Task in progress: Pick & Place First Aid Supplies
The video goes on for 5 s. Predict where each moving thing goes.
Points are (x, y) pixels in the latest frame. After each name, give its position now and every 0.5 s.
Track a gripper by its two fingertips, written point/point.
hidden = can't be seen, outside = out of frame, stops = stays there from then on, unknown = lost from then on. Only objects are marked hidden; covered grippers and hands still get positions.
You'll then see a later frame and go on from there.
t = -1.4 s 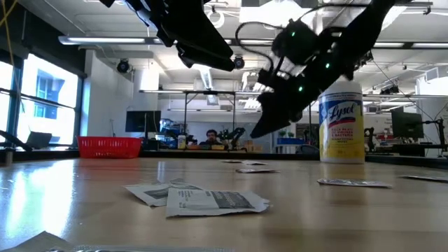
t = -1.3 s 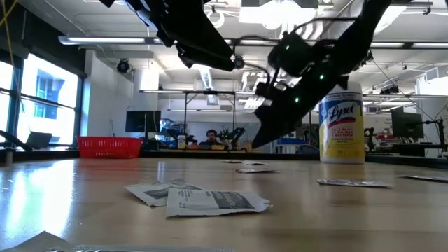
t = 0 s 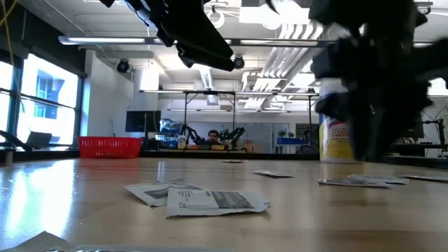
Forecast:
small white sachet: (379, 180) (383, 180) (388, 180) (393, 181) (390, 178) hidden hidden hidden hidden hidden hidden
robot's left gripper: (233, 68)/(231, 56) (233, 68)/(231, 56) (233, 68)/(232, 56) (233, 68)/(232, 56) (233, 68)/(232, 56) (233, 68)/(232, 56) (233, 68)/(231, 56) (234, 68)/(232, 56) (234, 68)/(232, 56) (233, 68)/(232, 56) (222, 79)/(218, 68)
robot's right gripper: (370, 158)/(356, 159) (351, 170)/(340, 168) (363, 177)/(350, 175) (372, 176)/(357, 174) (374, 191)/(370, 190) (367, 157)/(367, 157) (402, 118)/(401, 118) outside outside outside (358, 46)/(336, 58)

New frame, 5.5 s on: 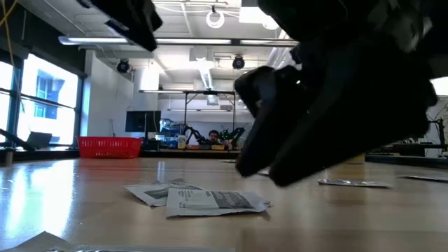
white printed wipe packet: (217, 202) (214, 205) (210, 203) (206, 189) (202, 175) (202, 46) (205, 18) (371, 2) hidden hidden hidden
robot's left gripper: (150, 46)/(130, 24) (137, 13)/outside (147, 15)/outside (151, 26)/(130, 5) (145, 45)/(116, 25) (173, 36)/(144, 21) (194, 33)/(173, 19) (186, 30)/(158, 11) (191, 42)/(173, 26) (212, 15)/outside (258, 22)/(264, 9)
robot's right gripper: (276, 174)/(245, 168) (279, 217)/(250, 207) (269, 175)/(243, 171) (250, 215)/(235, 210) (223, 150)/(223, 150) (216, 3)/(216, 3) outside outside outside outside outside

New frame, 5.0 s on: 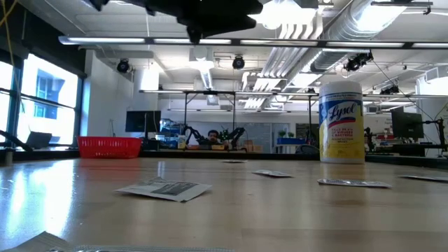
white printed wipe packet: (165, 190) (165, 190) (165, 190) (165, 190) (162, 189) (158, 185) (172, 182) (207, 179) (234, 176) (230, 175) (225, 171)
robot's left gripper: (258, 22)/(264, 9) (244, 52)/(248, 44) (200, 45)/(199, 34) (170, 58)/(166, 46) (171, 57)/(167, 44) (171, 57)/(167, 45) (172, 58)/(169, 46) (174, 58)/(173, 47) stops
robot's right gripper: outside (413, 23)/(387, 43) (270, 73)/(262, 84) (171, 125)/(163, 129) (181, 193)/(173, 185) (196, 231)/(193, 224) (202, 196)/(202, 196) (224, 142)/(224, 141) (233, 154)/(231, 152) (233, 180)/(232, 178) (232, 179)/(232, 179)

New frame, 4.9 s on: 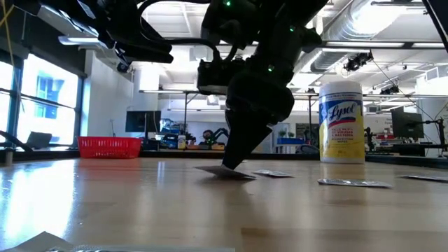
white printed wipe packet: (225, 172) (227, 167) (271, 143) hidden hidden hidden hidden hidden hidden hidden hidden
robot's right gripper: (232, 180)/(232, 180) (225, 164)/(225, 164) (254, 138)/(254, 138) (408, 41)/(408, 41) outside outside outside (251, 106)/(254, 108) (222, 135)/(225, 136) (225, 152)/(228, 153) (233, 164)/(235, 163)

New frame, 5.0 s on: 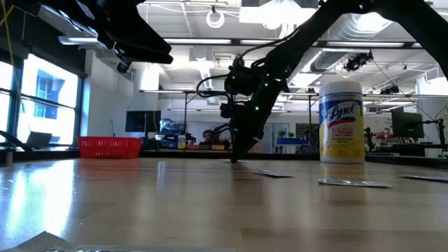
small white sachet: (234, 161) (243, 164) (249, 165) (248, 165) (252, 165) hidden hidden hidden hidden hidden hidden
robot's right gripper: (233, 164)/(235, 163) (250, 169)/(249, 169) (254, 166)/(252, 164) (251, 171)/(251, 169) (257, 173)/(257, 173) (318, 72)/(318, 72) outside outside outside (358, 122)/(348, 126) (321, 163)/(313, 162)

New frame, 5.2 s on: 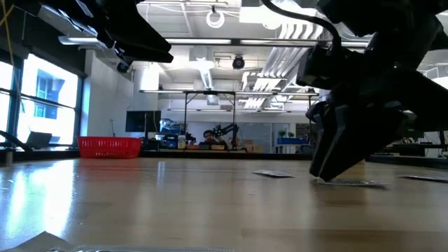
slim silvery packet: (351, 183) (339, 181) (326, 166) (302, 129) (269, 89) (256, 74) (245, 79) (190, 97) hidden hidden hidden
robot's left gripper: (173, 58)/(171, 48) (173, 59)/(171, 48) (174, 56)/(172, 46) (200, 68)/(200, 57) (234, 76)/(240, 62) (246, 73)/(251, 63) (247, 73)/(247, 72) (186, 89)/(186, 89) (122, 115)/(122, 115) (117, 140)/(119, 140) (111, 131)/(120, 133)
robot's right gripper: (322, 179)/(314, 176) (325, 199)/(317, 193) (316, 196)/(316, 195) (270, 104)/(270, 104) (244, 61)/(244, 61) (244, 60)/(244, 60) (239, 45)/(240, 46) (253, 22)/(256, 33) (255, 71)/(257, 78) (250, 88)/(253, 95) (257, 94)/(257, 101)

